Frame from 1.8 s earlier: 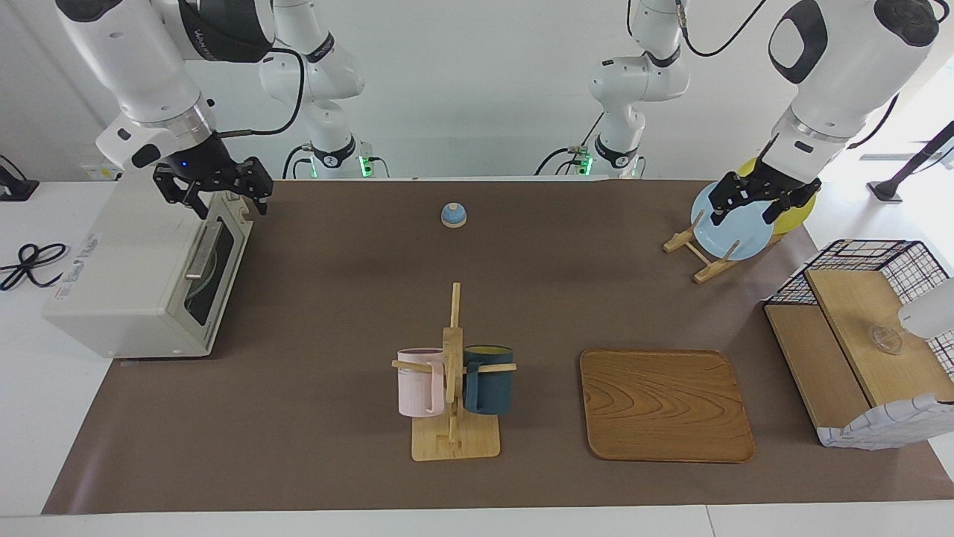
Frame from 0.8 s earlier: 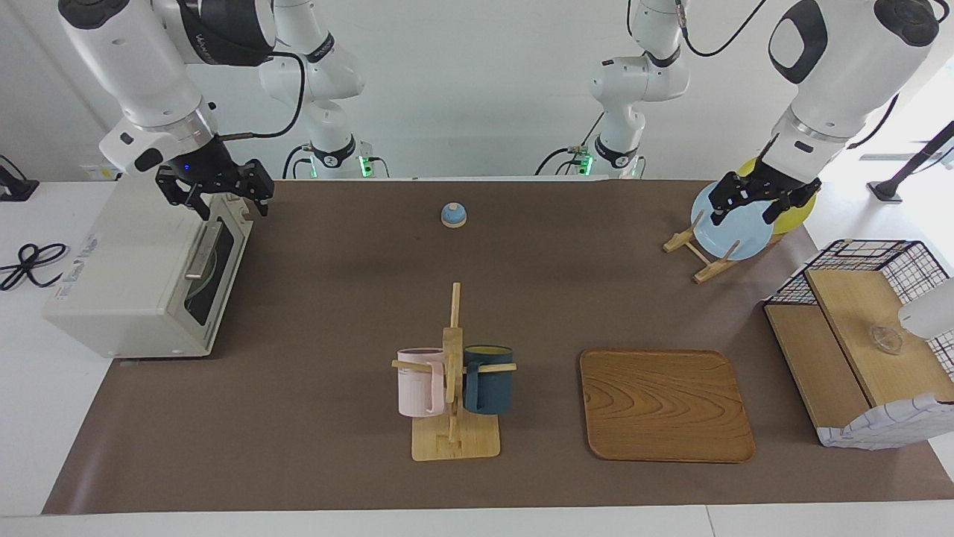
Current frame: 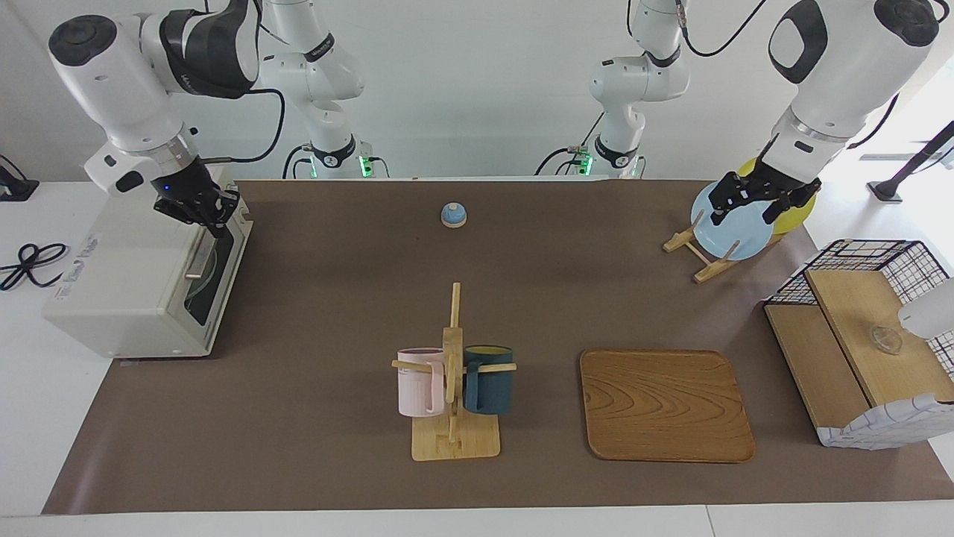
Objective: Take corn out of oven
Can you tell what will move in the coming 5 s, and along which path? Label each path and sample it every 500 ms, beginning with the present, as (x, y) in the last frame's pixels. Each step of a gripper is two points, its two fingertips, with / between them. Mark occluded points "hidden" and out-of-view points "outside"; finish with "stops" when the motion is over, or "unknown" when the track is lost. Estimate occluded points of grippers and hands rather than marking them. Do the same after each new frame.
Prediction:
toaster oven door: (215, 274) (215, 274) (215, 274) (216, 274) (224, 274) (240, 277) (254, 285) (262, 290) stops
robot's right gripper: (219, 234)/(219, 234) (208, 246)/(209, 246) (206, 246)/(207, 246) (208, 246)/(208, 246) (238, 252)/(238, 252) (271, 266)/(271, 266) (293, 287)/(294, 287) (302, 297)/(303, 297) (305, 301)/(305, 301) (288, 296)/(303, 295) (238, 265)/(277, 265)

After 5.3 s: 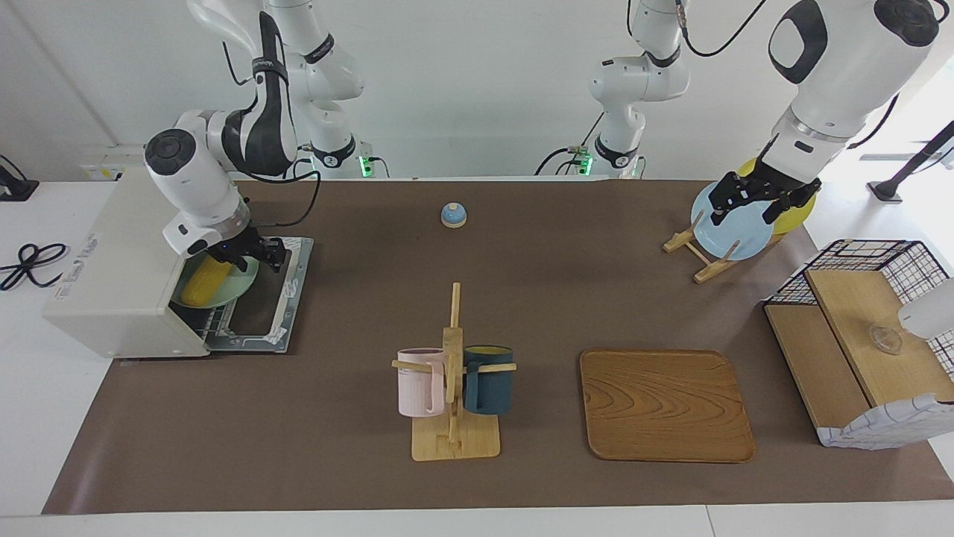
light green plate: (213, 272) (213, 272) (214, 270) (219, 263) (243, 261) (296, 258) (380, 253) (424, 264) (455, 282) stops
yellow corn cob: (210, 270) (210, 270) (210, 269) (213, 263) (236, 261) (287, 258) (372, 250) (415, 261) (448, 278) (456, 286) (458, 286)
robot's left gripper: (720, 221)/(768, 219) (720, 221)/(768, 219) (720, 221)/(768, 219) (720, 221)/(768, 219) (718, 221)/(767, 219) (717, 221)/(766, 219) (716, 223)/(765, 221) (717, 226)/(765, 224) (716, 229)/(764, 227) (714, 229)/(762, 227) (665, 231)/(714, 234)
robot's right gripper: (244, 269)/(276, 270) (250, 268)/(277, 269) (247, 268)/(263, 268) (260, 262)/(263, 262) (279, 250)/(280, 250) (336, 249)/(338, 249) (422, 248)/(423, 248) (491, 275)/(492, 275) (499, 282)/(500, 283) (488, 278)/(517, 282) (394, 272)/(429, 274)

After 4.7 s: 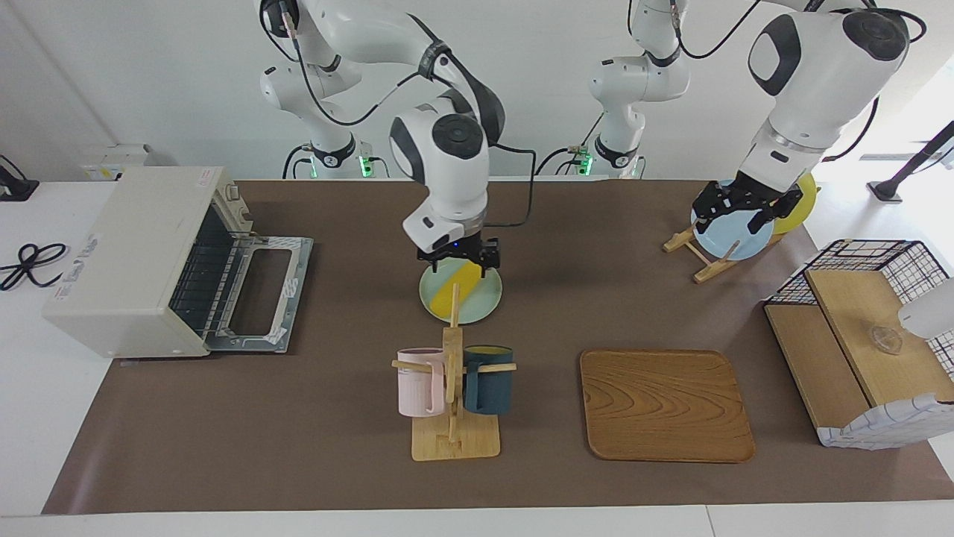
toaster oven door: (265, 292) (265, 292) (265, 292) (265, 292) (265, 292) (264, 291) (249, 280) (222, 276) stops
yellow corn cob: (458, 286) (458, 286) (458, 286) (458, 286) (454, 286) (453, 288) (454, 289) (461, 291) (540, 306) (625, 337) (661, 386)
robot's left gripper: (705, 230)/(754, 229) (609, 231)/(657, 241) (510, 246)/(550, 263) (458, 262)/(494, 283) (436, 265)/(468, 286) (440, 273)/(472, 293) (445, 278)/(469, 293) (453, 279)/(472, 289) (527, 283)/(551, 290) (614, 327)/(639, 328) (643, 387)/(667, 385)
robot's right gripper: (440, 270)/(483, 275) (382, 271)/(399, 272) (326, 276)/(328, 276) (322, 273)/(324, 273) (314, 272)/(315, 272) (309, 270)/(310, 270) (286, 249)/(287, 249) (227, 226)/(230, 225) (202, 218)/(208, 218) (220, 194)/(228, 193) (230, 196)/(259, 193)

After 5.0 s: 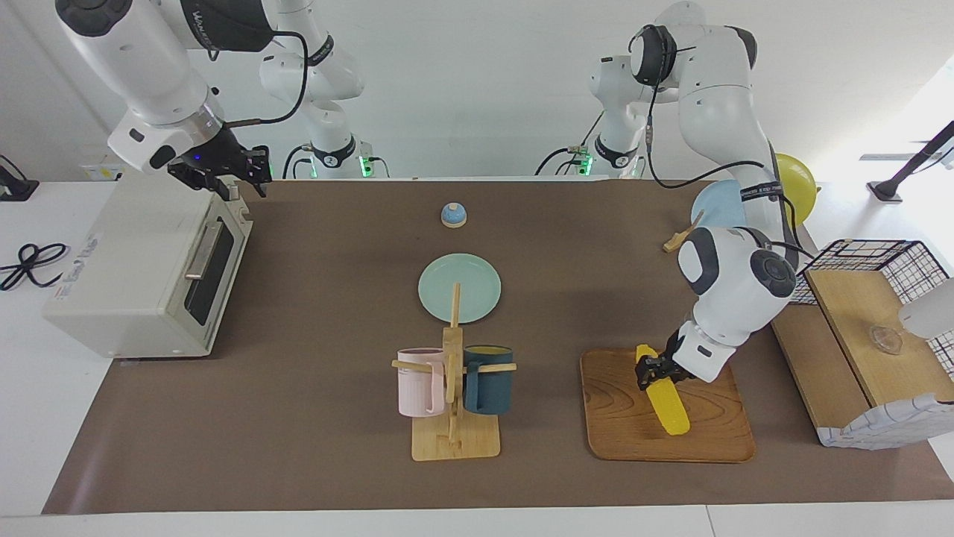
robot's left gripper: (646, 388)/(669, 386) (645, 398)/(667, 395) (644, 399)/(672, 395) (648, 394)/(688, 391) (694, 343)/(738, 339) (725, 285)/(773, 280) (730, 235)/(778, 230) (722, 210)/(772, 206) (712, 207)/(761, 203) stops
robot's right gripper: (228, 196)/(261, 192) (218, 185)/(273, 180) (196, 192)/(250, 189) stops

